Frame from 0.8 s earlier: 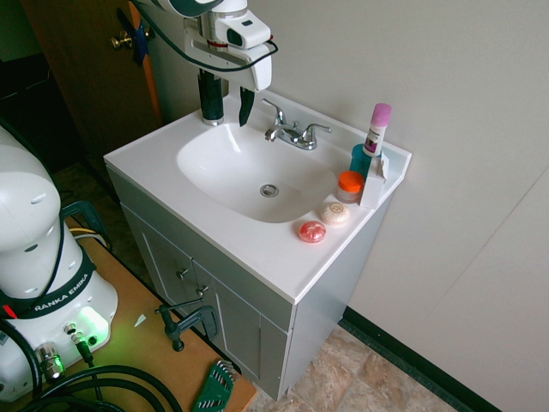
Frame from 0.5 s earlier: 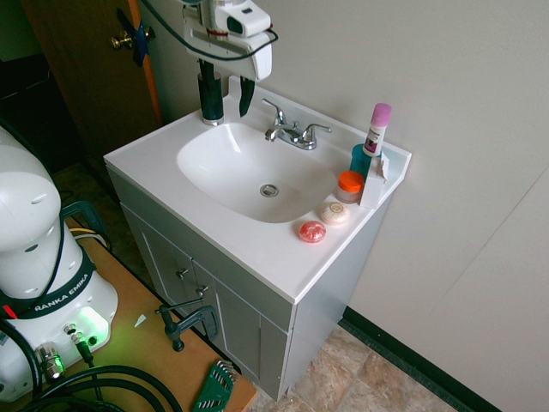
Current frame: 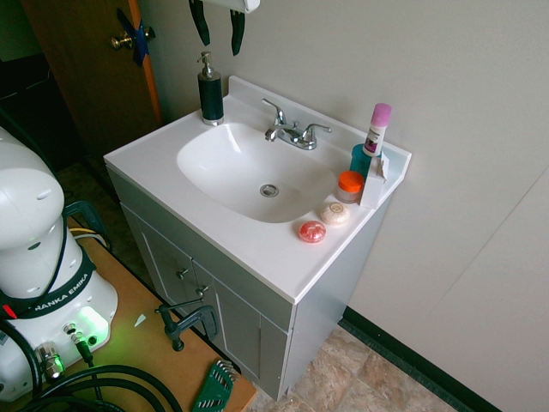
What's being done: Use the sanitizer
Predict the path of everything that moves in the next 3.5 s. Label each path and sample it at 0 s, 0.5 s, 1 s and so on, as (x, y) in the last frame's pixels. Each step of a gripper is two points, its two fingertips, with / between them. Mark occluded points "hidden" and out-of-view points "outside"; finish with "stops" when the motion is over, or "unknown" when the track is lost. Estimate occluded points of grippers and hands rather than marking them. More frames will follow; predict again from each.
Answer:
gripper: (239, 49)/(212, 40) (230, 30)/(208, 25) (214, 41)/(204, 39) (211, 41)/(210, 41) (213, 49)/(213, 49) (212, 56)/(212, 56) (218, 45)/(218, 45) (228, 99)/(223, 96)

